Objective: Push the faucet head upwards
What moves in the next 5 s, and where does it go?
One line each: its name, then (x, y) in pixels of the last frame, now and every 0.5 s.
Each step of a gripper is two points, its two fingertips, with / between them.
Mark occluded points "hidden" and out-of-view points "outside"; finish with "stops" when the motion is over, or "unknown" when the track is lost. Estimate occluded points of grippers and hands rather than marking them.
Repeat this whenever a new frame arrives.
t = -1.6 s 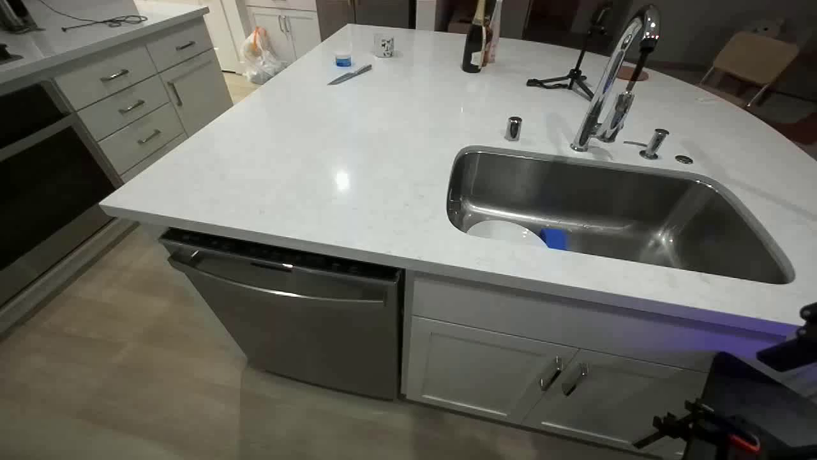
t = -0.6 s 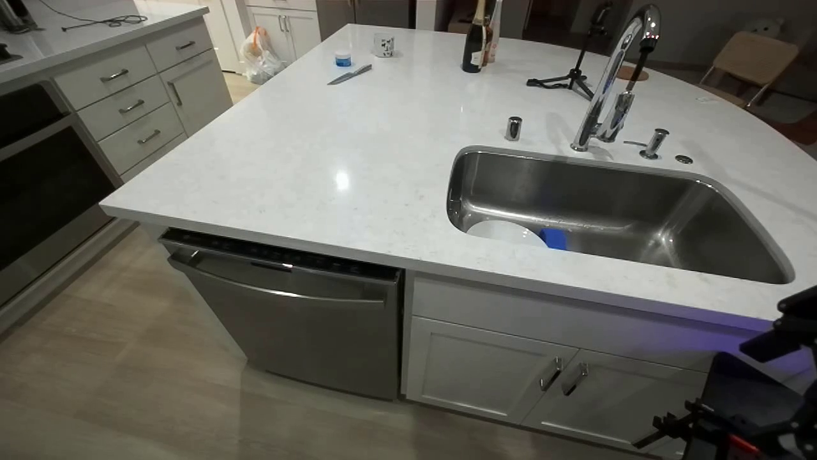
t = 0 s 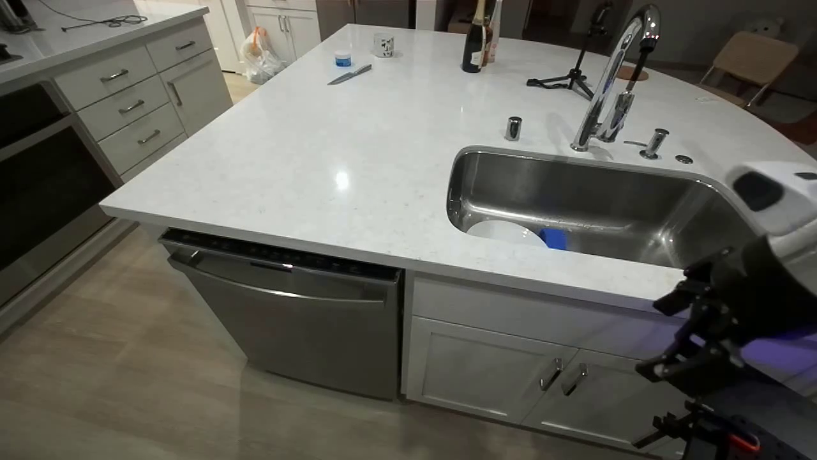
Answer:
gripper: (661, 313)/(647, 372) (598, 265)/(569, 302) (601, 227)/(562, 254) (616, 220)/(577, 242) (638, 209)/(603, 229) (667, 187)/(632, 205) (698, 165)/(658, 185) (701, 156)/(657, 176) (701, 157)/(656, 176) (697, 152)/(651, 168) (675, 131)/(630, 144)

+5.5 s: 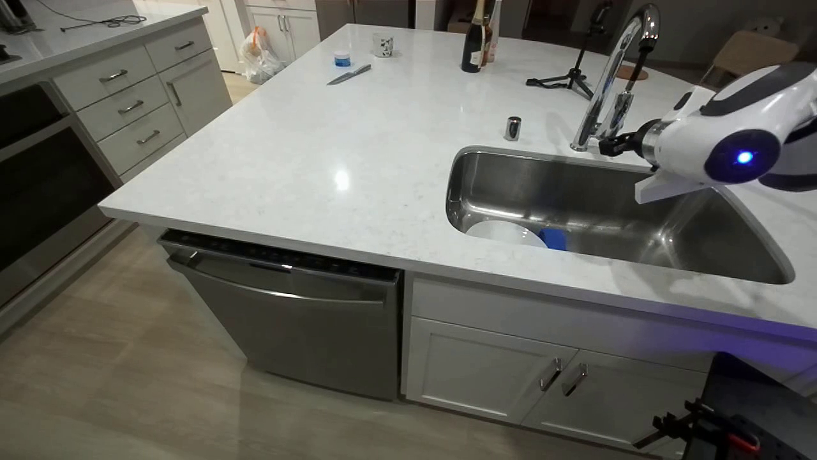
chrome faucet spray head: (615, 119) (615, 119) (615, 119) (616, 119) (617, 118) (618, 118) (622, 111) (628, 100) (631, 94) (633, 88) (635, 81)
gripper: (652, 128)/(609, 141) (641, 127)/(598, 140) (641, 126)/(599, 137) (641, 120)/(599, 128) (631, 119)/(609, 122) (629, 120)/(609, 121) (629, 116)/(609, 117) (639, 107)/(618, 108) (643, 103)/(621, 105) (644, 95)/(622, 96) (649, 85)/(626, 87)

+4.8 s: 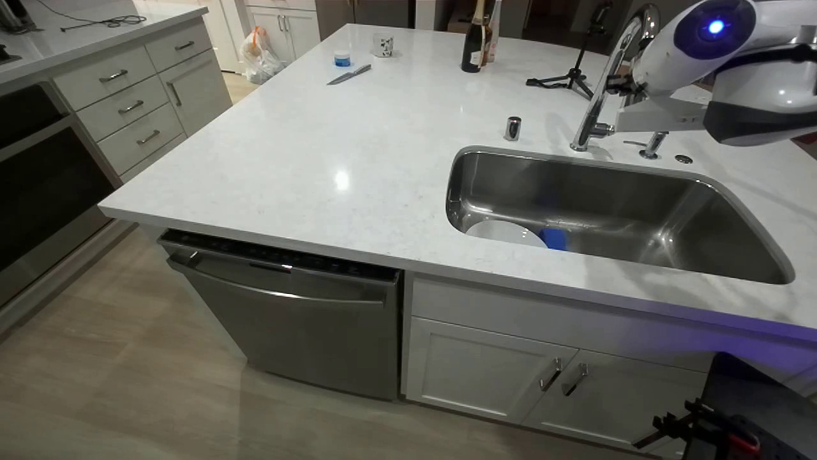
gripper: (647, 89)/(624, 91) (651, 83)/(628, 85) (652, 83)/(629, 85) (656, 79)/(633, 80) (657, 79)/(633, 79) (660, 78)/(637, 77) (658, 78)/(636, 75) (660, 58)/(637, 56) (667, 16)/(642, 16) (676, 15)/(625, 20) (675, 21)/(622, 41)

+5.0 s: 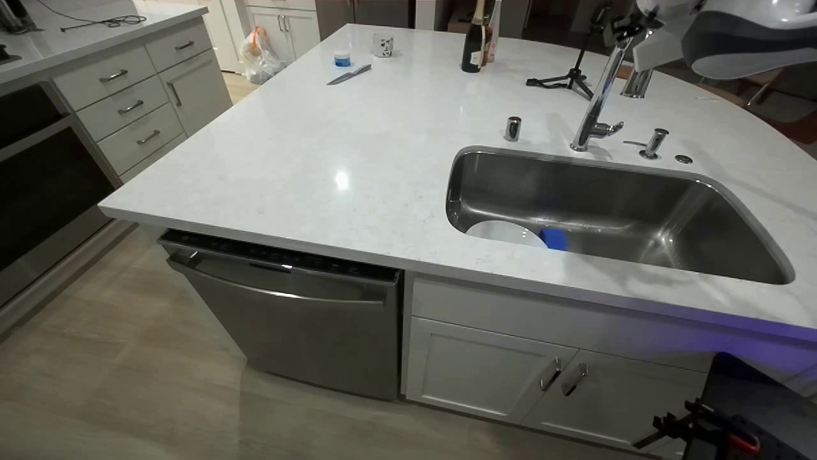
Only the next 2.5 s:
gripper: (675, 21)/(622, 41) (684, 27)/(636, 58) (716, 9)/(669, 47) (727, 5)/(682, 46) stops

